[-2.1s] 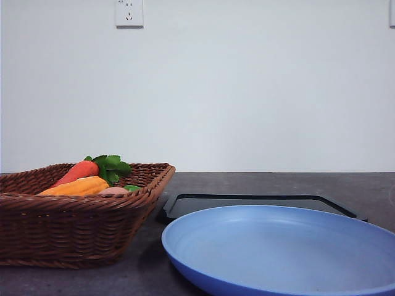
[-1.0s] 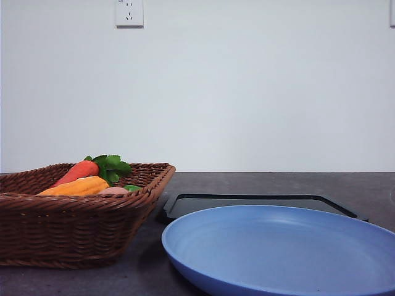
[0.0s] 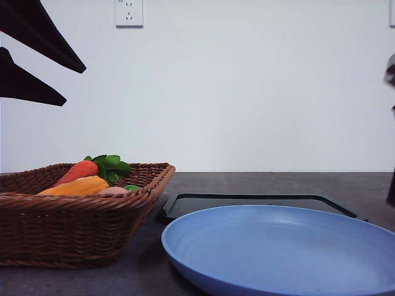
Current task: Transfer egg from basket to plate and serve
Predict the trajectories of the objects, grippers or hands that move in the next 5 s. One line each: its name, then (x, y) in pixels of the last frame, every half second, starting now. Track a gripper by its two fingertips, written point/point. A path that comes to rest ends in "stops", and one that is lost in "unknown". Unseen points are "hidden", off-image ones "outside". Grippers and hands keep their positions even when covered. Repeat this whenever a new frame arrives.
blue plate: (285, 253) (285, 253) (296, 242) (325, 179) (331, 174) (335, 171) (335, 171) (331, 176) (309, 188) (297, 190) (299, 198)
brown egg: (114, 201) (114, 201) (114, 201) (114, 201) (114, 201) (113, 202) (102, 204) (112, 177) (204, 120) (275, 140) (283, 176)
yellow corn cob: (72, 191) (72, 191) (72, 191) (72, 191) (65, 190) (61, 190) (57, 191) (59, 190) (63, 189) stops
robot's left gripper: (70, 93)/(83, 69) (70, 93)/(83, 69) (74, 102)/(93, 70) (98, 165)/(126, 148) (105, 213)/(133, 204) (110, 214)/(134, 207) (113, 222)/(129, 218) (113, 193)/(129, 186) (243, 77)/(260, 61) (294, 164)/(319, 161) (285, 183)/(325, 181)
robot's right gripper: outside (374, 249)/(379, 252) (385, 222)/(385, 222) outside outside outside outside outside outside outside outside

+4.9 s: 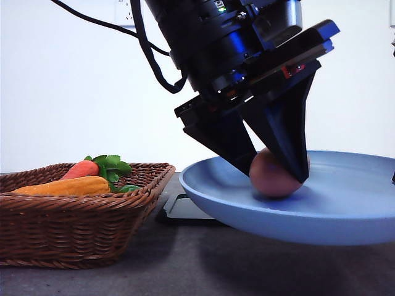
blue plate: (299, 196) (298, 204) (280, 189) (273, 195) (273, 199) stops
brown egg: (279, 172) (293, 187) (299, 182) (298, 192) (291, 196) stops
robot's left gripper: (290, 181)/(325, 180) (266, 73)/(302, 53) outside outside outside (140, 18)/(154, 15) (86, 101)/(86, 101) outside outside outside outside
robot's right gripper: outside (394, 202)/(394, 202) (349, 178)/(349, 178) (327, 197)/(330, 199) (324, 186)/(339, 195) (368, 111)/(374, 115) outside outside (368, 50)/(368, 50) (367, 46)/(367, 46) (367, 46)/(367, 46)

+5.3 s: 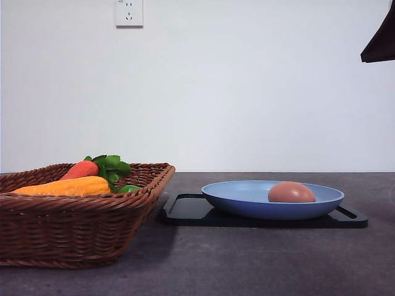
robot's right gripper: (367, 46)/(367, 46) (367, 46)/(367, 46) (367, 46)/(367, 46) (367, 46)/(367, 46) outside outside outside stops

